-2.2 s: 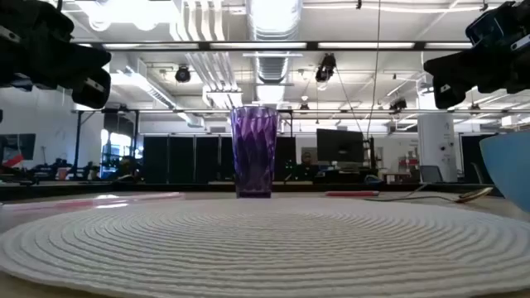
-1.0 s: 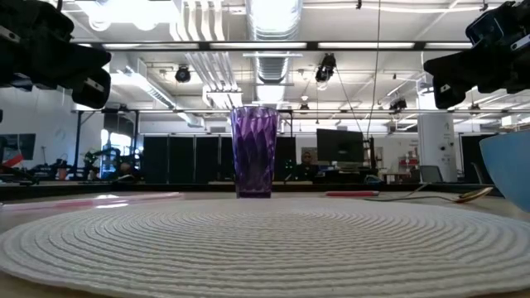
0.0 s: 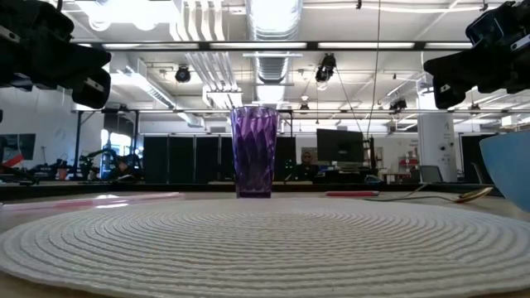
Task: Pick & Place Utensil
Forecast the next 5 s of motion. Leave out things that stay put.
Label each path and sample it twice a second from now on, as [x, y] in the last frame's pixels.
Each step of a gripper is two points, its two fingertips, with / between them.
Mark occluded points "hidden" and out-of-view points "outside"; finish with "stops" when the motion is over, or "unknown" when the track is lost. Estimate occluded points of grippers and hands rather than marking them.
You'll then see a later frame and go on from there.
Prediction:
robot's right gripper: [424, 68]/[424, 68] [424, 68]/[424, 68] [424, 66]/[424, 66] [426, 31]/[425, 32] [424, 13]/[416, 27] outside/[417, 14] [447, 13]/[433, 34] [491, 16]/[459, 40] [502, 84]/[464, 97] [507, 140]/[466, 145] [516, 167]/[476, 168]

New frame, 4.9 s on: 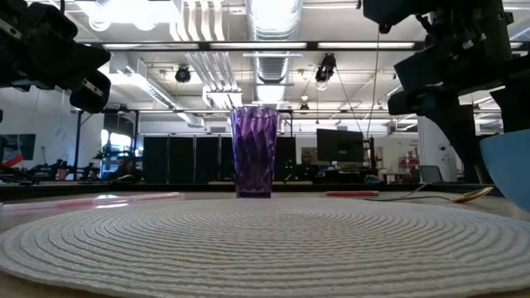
light blue bowl: [528, 172] [528, 165] [522, 135] [473, 45] [377, 1] [312, 2] [291, 19] [288, 45] [284, 75] [279, 106] [275, 136]
robot's right gripper: [515, 165]/[474, 166] [513, 177]/[505, 177] [503, 150]/[503, 150] [438, 81]/[438, 81] [376, 23]/[376, 23] [338, 27]/[338, 27] [338, 57]/[338, 57] [321, 79]/[321, 79] [298, 110]/[298, 110] [298, 140]/[298, 140] [295, 152]/[295, 152]

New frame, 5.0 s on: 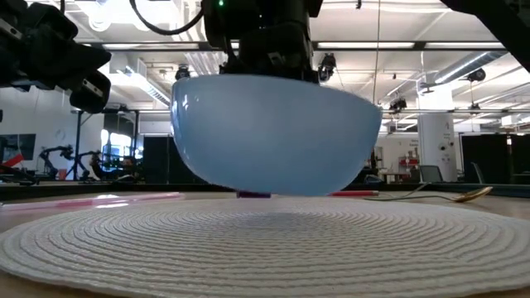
light blue bowl: [275, 135] [279, 156] [282, 157] [264, 147] [270, 150] [277, 155] [278, 160] [279, 165] stops
robot's left gripper: [103, 68]/[103, 68] [103, 68]/[103, 68] [104, 67]/[104, 67] [104, 66]/[104, 66] [104, 61]/[104, 61] [104, 64]/[104, 64] [104, 64]/[104, 64] [110, 69]/[103, 63] [129, 65]/[118, 49] [137, 67]/[134, 54] [135, 73]/[137, 62]
robot's right gripper: [296, 151]/[296, 151] [304, 169]/[304, 169] [306, 175]/[306, 175] [295, 165]/[295, 165] [306, 166]/[306, 166] [309, 169]/[309, 169] [308, 169]/[311, 171] [297, 122]/[303, 133] [299, 40]/[298, 53] [334, 17]/[330, 27] [338, 19]/[334, 28]

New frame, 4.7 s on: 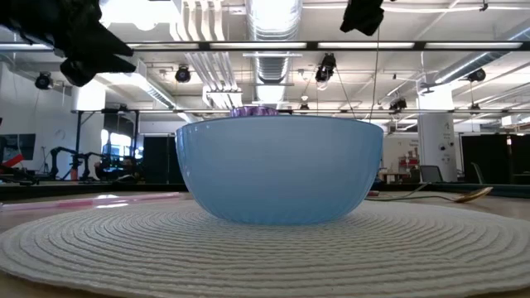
robot's left gripper: [134, 74]/[134, 63] [135, 69]/[139, 58] [116, 78]/[123, 71] [89, 110]/[99, 106] [86, 156]/[99, 153] [99, 160]/[112, 158] [103, 154]/[115, 153] [103, 162]/[116, 162] [104, 171]/[117, 172] [111, 171]/[123, 171] [113, 170]/[126, 172]
robot's right gripper: [348, 19]/[344, 29] [344, 30]/[340, 38] [361, 33]/[357, 40] [364, 24]/[361, 31] [360, 36]/[357, 43] [361, 40]/[358, 45] [368, 57]/[365, 61] stops

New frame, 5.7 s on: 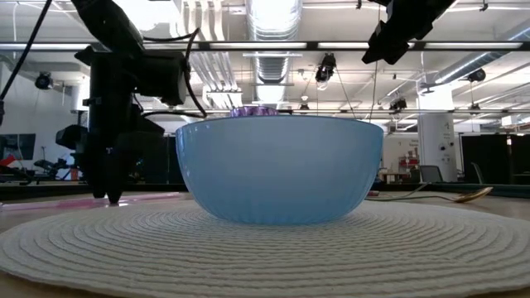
pink straw: [98, 201] [97, 200] [96, 198] [101, 187] [123, 140] [151, 95] [188, 60] [215, 45] [239, 44] [243, 45] [243, 46]
robot's left gripper: [100, 194]/[113, 197] [102, 199]/[106, 200] [86, 211]/[86, 211] [112, 178]/[112, 178] [131, 133]/[131, 133] [155, 89]/[155, 89] [195, 52]/[195, 52] [226, 22]/[226, 22] [244, 32]/[244, 32] stops
robot's right gripper: [367, 57]/[364, 61] [364, 54]/[362, 59] [361, 51]/[358, 55] [361, 51]/[359, 55] [361, 50]/[358, 55] [360, 48]/[356, 55] [322, 4]/[322, 17] outside outside outside outside

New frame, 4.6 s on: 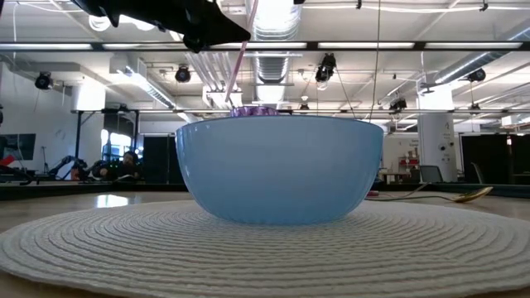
pink straw: [243, 46] [243, 46] [241, 45] [238, 42] [241, 43] [247, 43] [255, 37] [272, 32] [272, 45] [267, 66] [255, 112]
robot's left gripper: [245, 36]/[245, 36] [244, 36]/[244, 36] [244, 35]/[244, 35] [240, 34]/[241, 33] [238, 39]/[241, 34] [234, 37]/[237, 29] [208, 35]/[209, 28] [194, 41]/[193, 35] [195, 65]/[194, 59] stops
robot's right gripper: outside outside outside outside outside outside outside outside outside [265, 10]/[265, 10] [250, 59]/[250, 59]

